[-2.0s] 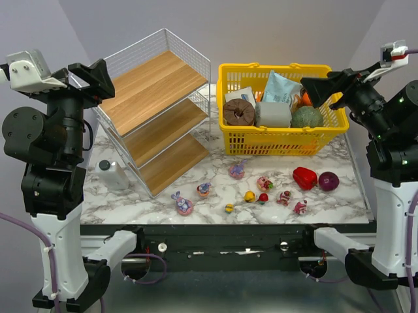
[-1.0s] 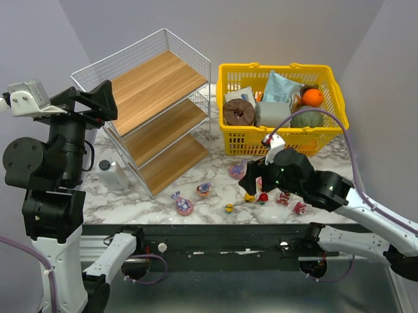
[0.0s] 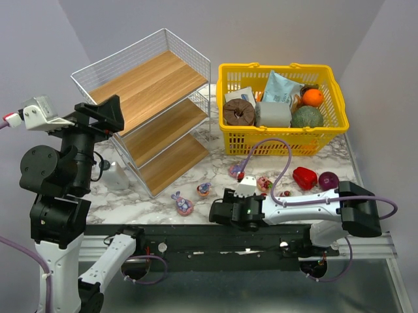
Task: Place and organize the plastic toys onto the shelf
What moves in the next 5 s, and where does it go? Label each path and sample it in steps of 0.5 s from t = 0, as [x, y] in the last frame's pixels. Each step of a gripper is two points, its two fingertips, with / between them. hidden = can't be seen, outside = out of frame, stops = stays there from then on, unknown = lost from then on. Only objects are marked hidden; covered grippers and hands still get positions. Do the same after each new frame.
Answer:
robot's left gripper: [90, 103]/[117, 93] [87, 107]/[115, 96] [87, 107]/[115, 97] [85, 106]/[114, 96] [93, 97]/[123, 93] [98, 90]/[129, 87] [95, 89]/[127, 86] [93, 90]/[126, 87] [91, 91]/[124, 87] stops
robot's right gripper: [223, 205]/[239, 208] [223, 207]/[236, 210] [223, 205]/[234, 206] [221, 199]/[229, 199] [216, 159]/[224, 158] [201, 139]/[209, 136] [192, 125]/[199, 121] [186, 122]/[193, 118] [182, 119]/[190, 116] [180, 116]/[187, 113] [178, 117]/[188, 112]

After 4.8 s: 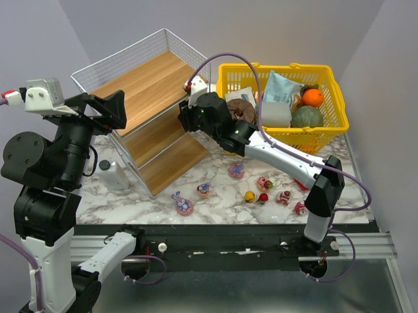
yellow-haired figurine: [250, 196] [250, 196] [250, 196] [250, 196] [250, 196] [250, 196] hidden hidden [209, 152] [182, 140] [175, 136]
robot's left gripper: [89, 91]/[123, 88] [87, 91]/[122, 88] [87, 92]/[122, 89] [89, 95]/[123, 92] [88, 103]/[121, 100] [96, 105]/[128, 102] stops
robot's right gripper: [179, 116]/[187, 112] [177, 118]/[190, 111] [174, 120]/[193, 111] [185, 135]/[203, 123] [223, 173]/[240, 165] [240, 194]/[256, 191] [245, 196]/[254, 195] [235, 182]/[244, 181] [207, 150]/[215, 147] [176, 143]/[185, 140] [170, 137]/[179, 134]

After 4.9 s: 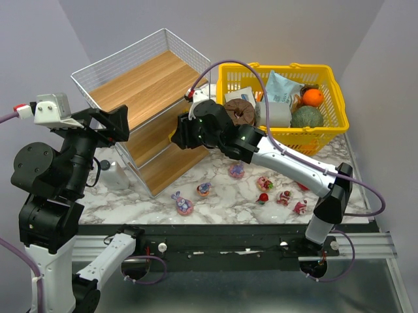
yellow-haired figurine: [175, 136] [174, 135] [172, 133] [173, 134] [173, 135] [173, 135] [172, 134] hidden hidden hidden [170, 128]
robot's right gripper: [172, 138]/[181, 135] [168, 135]/[178, 132] [168, 134]/[177, 130] [169, 135]/[178, 132] [170, 138]/[180, 134] [169, 136]/[178, 133] [168, 134]/[177, 130] [165, 130]/[175, 127] [163, 129]/[173, 127] [160, 130]/[177, 126] [159, 132]/[178, 127]

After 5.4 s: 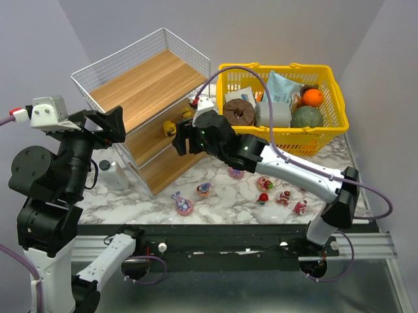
red-haired figurine: [263, 199] [263, 199] [263, 199] hidden hidden hidden hidden hidden [229, 198] stops
robot's left gripper: [88, 108]/[121, 104] [89, 108]/[122, 104] [95, 109]/[127, 106] [98, 109]/[129, 107] [97, 109]/[129, 107] [95, 109]/[127, 107] [94, 110]/[127, 107] [96, 109]/[129, 106] [99, 107]/[132, 104] [97, 125]/[128, 126] [85, 148]/[116, 152]
robot's right gripper: [172, 141]/[191, 135] [223, 159]/[242, 158] [251, 183]/[270, 186] [255, 193]/[271, 196] [255, 194]/[263, 195] [232, 190]/[241, 189] [223, 196]/[232, 194] [220, 197]/[233, 193] [220, 197]/[237, 190] [212, 196]/[229, 185] [218, 199]/[232, 190]

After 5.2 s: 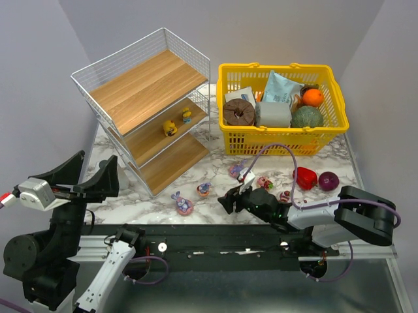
red-haired figurine: [229, 198] [219, 190] [207, 181] [192, 171] hidden hidden hidden hidden hidden hidden [140, 148]
robot's left gripper: [84, 149]/[115, 153] [80, 150]/[112, 155] [84, 150]/[115, 154] [69, 162]/[99, 157] [71, 179]/[97, 165] [72, 181]/[97, 166] [66, 182]/[91, 166] stops
robot's right gripper: [218, 198]/[229, 189] [220, 200]/[231, 193] [220, 193]/[227, 189] [185, 172]/[194, 167] [148, 154]/[159, 151] [136, 146]/[147, 143] [139, 146]/[150, 143] [140, 146]/[151, 143] [141, 148]/[152, 145] [137, 150]/[157, 144] [142, 153]/[165, 147]

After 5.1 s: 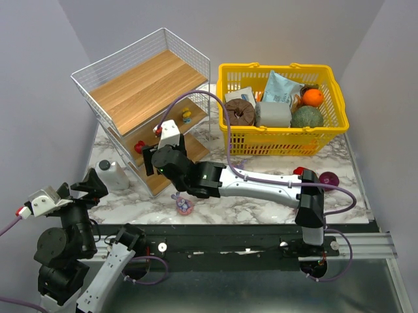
red-haired figurine: [140, 148] [138, 144] [138, 144] [138, 143] [137, 143] [140, 144] [148, 150] [164, 179] [180, 204] [177, 211] [172, 215]
robot's left gripper: [66, 181]/[92, 167] [68, 180]/[93, 166] [69, 179]/[94, 166] [68, 179]/[93, 167] [66, 179]/[90, 167] [64, 179]/[89, 167] [75, 177]/[102, 173] [119, 180]/[142, 196] [153, 195]/[164, 225] [169, 197]/[173, 224] [174, 200]/[174, 223]
robot's right gripper: [145, 157]/[167, 149] [153, 159]/[175, 150] [137, 155]/[158, 146] [130, 152]/[150, 142] [130, 146]/[143, 140] [134, 147]/[143, 142] [143, 154]/[152, 147] [161, 187]/[164, 175] [183, 214]/[180, 199] [177, 222]/[172, 208] [172, 224]/[167, 211]

